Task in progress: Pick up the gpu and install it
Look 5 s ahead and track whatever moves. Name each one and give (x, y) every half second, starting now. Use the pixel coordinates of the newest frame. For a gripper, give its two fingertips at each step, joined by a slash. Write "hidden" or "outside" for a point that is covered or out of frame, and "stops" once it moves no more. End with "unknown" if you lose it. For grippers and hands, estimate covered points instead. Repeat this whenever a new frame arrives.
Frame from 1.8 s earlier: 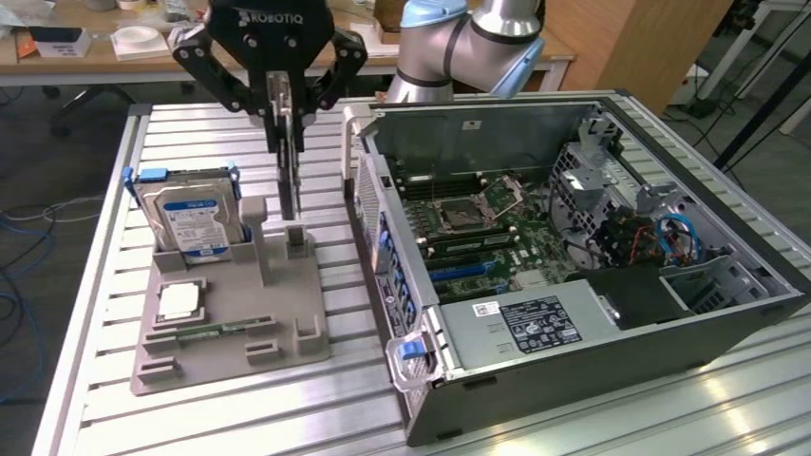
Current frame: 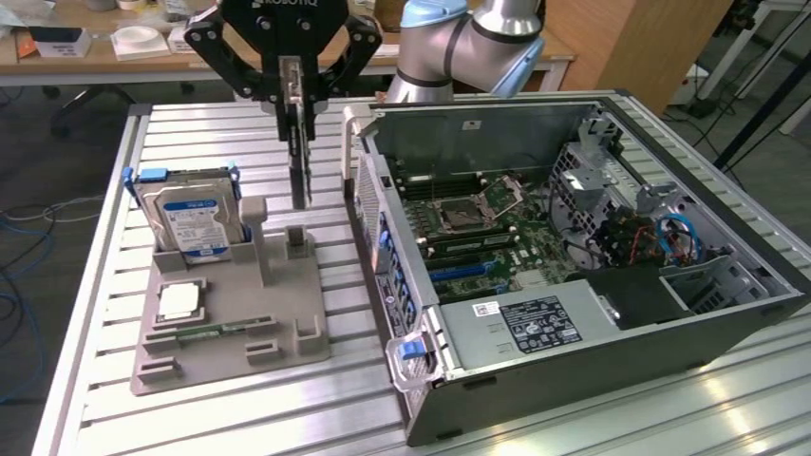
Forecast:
graphics card: (298, 143) (314, 142) (329, 141) (343, 140) (357, 139) (378, 138) (399, 137) (406, 136) (411, 136) (419, 135) (427, 134)
gripper: (306, 132)/(287, 132) (320, 131)/(301, 131) (335, 130)/(316, 130) (350, 129)/(332, 130) (365, 128)/(347, 129) (384, 127)/(366, 127) (403, 126)/(386, 126) (414, 125)/(397, 126) (414, 125)/(397, 126) (421, 125)/(404, 125) (432, 124)/(415, 124)

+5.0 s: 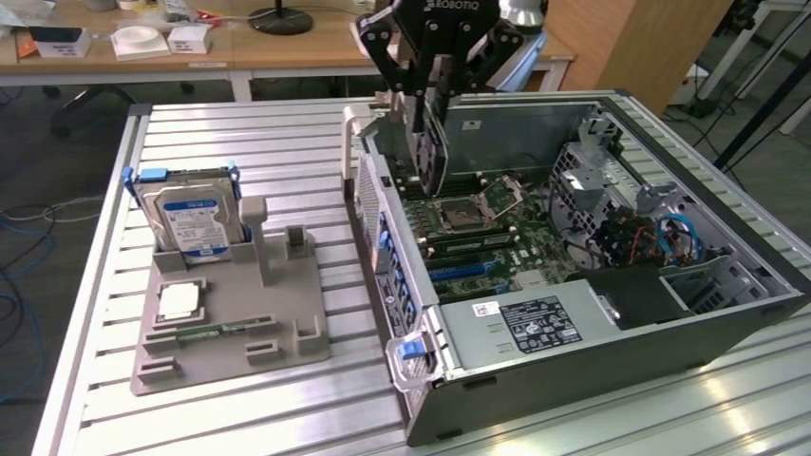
graphics card: (427, 134) (441, 133) (455, 131) (469, 131) (483, 130) (497, 129) (511, 128) (517, 127) (523, 127) stops
gripper: (432, 124)/(415, 124) (445, 123)/(429, 124) (460, 123)/(444, 123) (474, 122)/(459, 122) (490, 121)/(474, 121) (504, 120)/(489, 120) (518, 119)/(503, 119) (531, 118)/(517, 118) stops

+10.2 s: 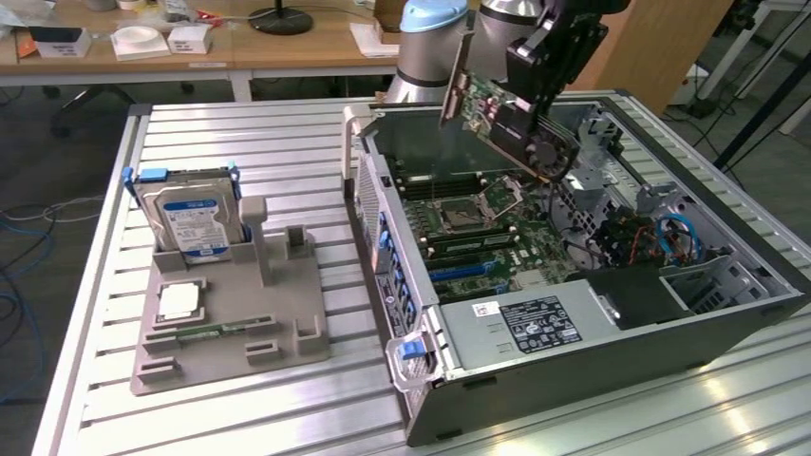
graphics card: (513, 125) (512, 126) (510, 127) (508, 129) (506, 131) (504, 133) (503, 135) (502, 137) (501, 139) stops
gripper: (528, 121)/(519, 126) (527, 122)/(519, 127) (525, 123)/(519, 129) (524, 124)/(519, 131) (523, 125)/(519, 132) (521, 127)/(519, 134) (520, 128)/(519, 136) (519, 129)/(519, 138) stops

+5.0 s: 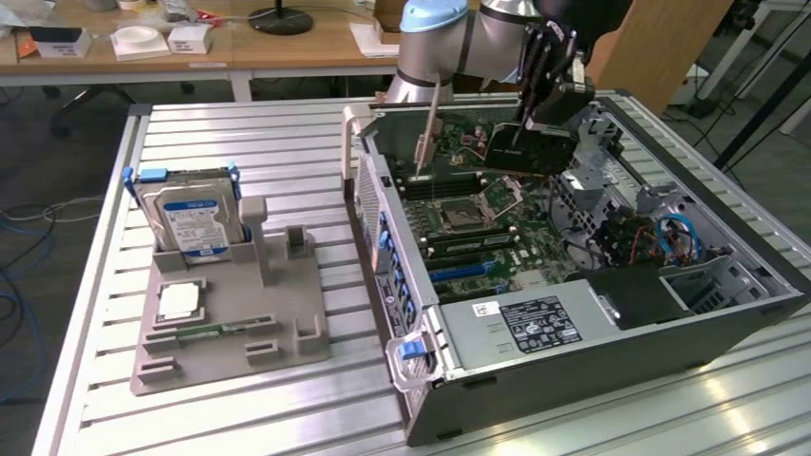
graphics card: (499, 144) (498, 146) (498, 149) (499, 155) (500, 161) (501, 165) (501, 169) (497, 174) (493, 180) (490, 187) (489, 196)
gripper: (517, 133)/(520, 143) (516, 134)/(520, 144) (516, 135)/(520, 144) (514, 142)/(519, 151) (514, 145)/(520, 155) (520, 146)/(527, 156) (516, 150)/(522, 160) (510, 156)/(516, 165) (507, 162)/(512, 171) (505, 168)/(510, 178) (505, 179)/(511, 189)

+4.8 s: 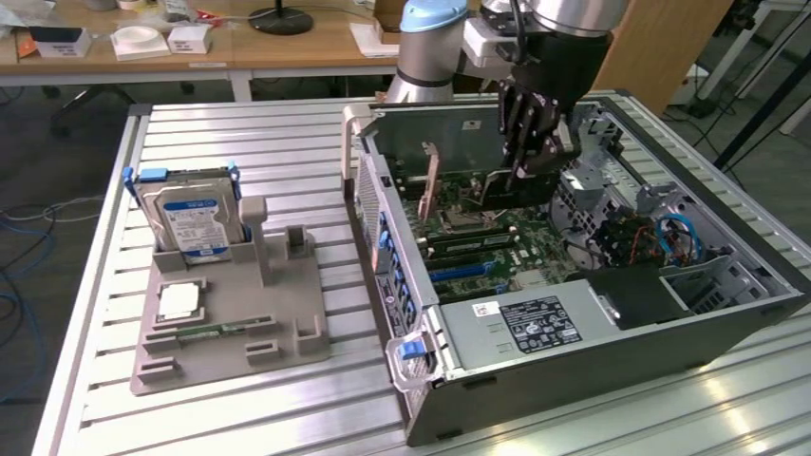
graphics card: (490, 194) (488, 199) (486, 204) (484, 209) (482, 213) (481, 217) (479, 221) (479, 225) (479, 229) (479, 232) (477, 237)
gripper: (506, 176)/(511, 185) (503, 182)/(509, 192) (500, 188)/(505, 197) (496, 193)/(501, 203) (493, 197)/(498, 206) (491, 199)/(495, 209) (490, 204)/(495, 213) (490, 209)/(495, 218) (489, 210)/(495, 220) (489, 213)/(495, 223) (487, 218)/(492, 227)

